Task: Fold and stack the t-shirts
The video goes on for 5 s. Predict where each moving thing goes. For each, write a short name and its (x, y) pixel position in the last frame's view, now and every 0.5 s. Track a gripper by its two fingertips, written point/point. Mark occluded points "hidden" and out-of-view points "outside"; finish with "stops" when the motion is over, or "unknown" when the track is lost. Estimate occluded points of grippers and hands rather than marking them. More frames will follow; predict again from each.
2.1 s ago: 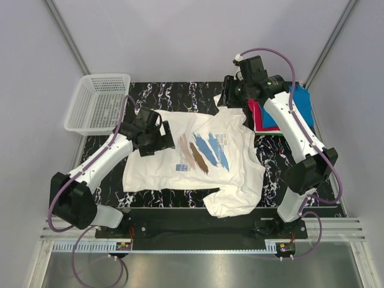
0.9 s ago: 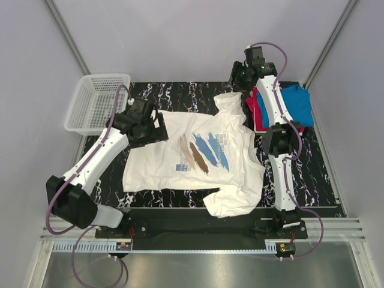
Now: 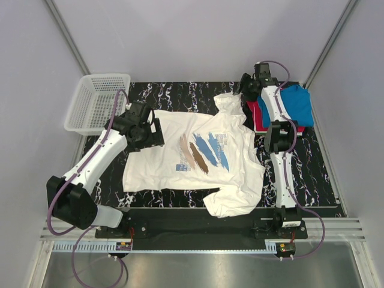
robot's left gripper: (140, 150)/(161, 145) (140, 153)/(161, 148) (140, 153)/(161, 148) (125, 136)/(144, 129) (138, 115)/(155, 110) (140, 109)/(156, 104) (139, 114)/(155, 108) (138, 112)/(153, 106) (141, 113)/(155, 108) (143, 111)/(145, 110) (141, 108)/(141, 108)
robot's right gripper: (233, 93)/(243, 98) (233, 94)/(242, 98) (236, 98)/(236, 98) (234, 99)/(234, 99) (234, 95)/(234, 95) (234, 94)/(234, 94) (235, 93)/(235, 93) (235, 93)/(235, 93) (234, 93)/(234, 93) (235, 90)/(235, 90) (237, 84)/(237, 84)

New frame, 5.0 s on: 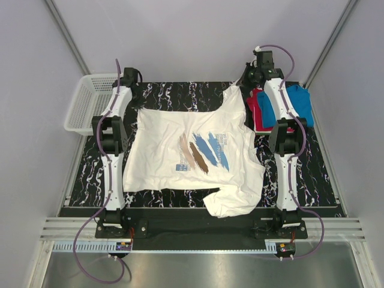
white printed t-shirt: (199, 152) (198, 148) (198, 136) (214, 133) (207, 146) (192, 165) (200, 178) (195, 172) (195, 164) (196, 163) (197, 160)
robot's left gripper: (141, 108)/(141, 108) (136, 99)/(136, 99) (122, 88)/(122, 88) (123, 107)/(123, 107) (94, 111)/(94, 111) (59, 134)/(59, 134) (67, 138)/(67, 138) (103, 130)/(103, 130) (121, 118)/(121, 118) (134, 110)/(134, 110) (142, 105)/(142, 105)
robot's right gripper: (237, 84)/(237, 84) (245, 71)/(245, 71) (259, 55)/(259, 55) (286, 50)/(286, 50) (299, 75)/(299, 75) (337, 110)/(337, 110) (330, 115)/(330, 115) (285, 84)/(285, 84) (268, 83)/(268, 83) (252, 88)/(252, 88) (247, 87)/(247, 87)

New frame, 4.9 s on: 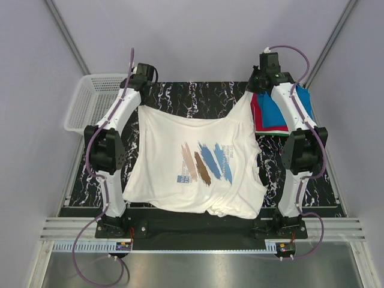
white printed t-shirt: (197, 160) (197, 160) (197, 157) (196, 152) (196, 160) (195, 167) (193, 173) (190, 173) (187, 171) (187, 169) (189, 166)
robot's left gripper: (141, 104)/(141, 104) (141, 107)/(141, 107) (133, 109)/(133, 109) (105, 112)/(105, 112) (84, 135)/(84, 135) (46, 144)/(46, 144) (72, 141)/(72, 141) (98, 140)/(98, 140) (114, 124)/(114, 124) (123, 124)/(123, 124) (127, 121)/(127, 121)
robot's right gripper: (248, 88)/(248, 88) (245, 87)/(245, 87) (247, 84)/(247, 84) (274, 68)/(274, 68) (303, 94)/(303, 94) (321, 117)/(321, 117) (313, 113)/(313, 113) (282, 102)/(282, 102) (260, 102)/(260, 102) (257, 106)/(257, 106) (255, 91)/(255, 91)

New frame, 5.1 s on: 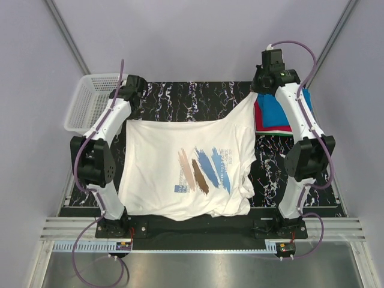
robot's left gripper: (129, 119)/(129, 119) (134, 117)/(134, 117) (139, 114)/(139, 114) (141, 115)/(141, 115) (138, 116)/(138, 116) (140, 117)/(140, 117) (140, 120)/(140, 120) (136, 115)/(136, 115) (137, 120)/(137, 120) (133, 130)/(133, 130) (128, 130)/(128, 130)
robot's right gripper: (254, 89)/(254, 89) (248, 95)/(248, 95) (244, 89)/(244, 89) (242, 94)/(242, 94) (241, 95)/(241, 95) (241, 95)/(241, 95) (242, 101)/(242, 101) (242, 94)/(242, 94) (243, 105)/(243, 105) (242, 114)/(242, 114) (247, 122)/(247, 122)

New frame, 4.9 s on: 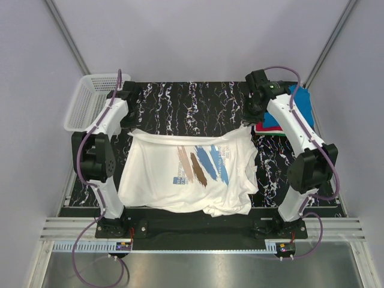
robot's left gripper: (130, 132)/(130, 132) (125, 129)/(125, 129) (126, 131)/(126, 131) (128, 142)/(128, 142) (131, 146)/(131, 146) (131, 152)/(131, 152) (128, 153)/(128, 153) (126, 158)/(130, 158) (121, 143)/(131, 142) (134, 140)/(143, 139) (139, 142)/(145, 142)
robot's right gripper: (246, 125)/(246, 125) (252, 121)/(252, 121) (252, 126)/(252, 126) (248, 141)/(248, 141) (246, 144)/(246, 144) (246, 149)/(246, 149) (247, 155)/(247, 155) (246, 159)/(250, 159) (252, 139)/(258, 141) (245, 142)/(245, 142) (241, 145)/(241, 145)

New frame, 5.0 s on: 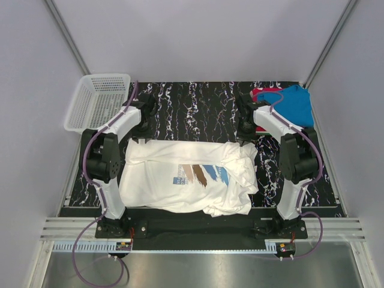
white printed t-shirt: (189, 176) (189, 176) (189, 174) (190, 170) (193, 163) (195, 155) stops
robot's left gripper: (139, 142)/(145, 142) (143, 146)/(147, 146) (146, 147)/(146, 147) (146, 141)/(146, 141) (144, 135)/(144, 135) (146, 126)/(146, 126) (145, 126)/(145, 126) (137, 116)/(146, 115) (137, 131)/(146, 130) (138, 139)/(147, 138) (137, 140)/(145, 139)
robot's right gripper: (241, 145)/(241, 145) (241, 150)/(241, 150) (241, 151)/(241, 151) (237, 143)/(237, 143) (235, 127)/(235, 127) (239, 121)/(239, 121) (239, 120)/(239, 120) (241, 102)/(244, 103) (246, 123)/(249, 124) (240, 137)/(246, 138) (238, 140)/(243, 141)

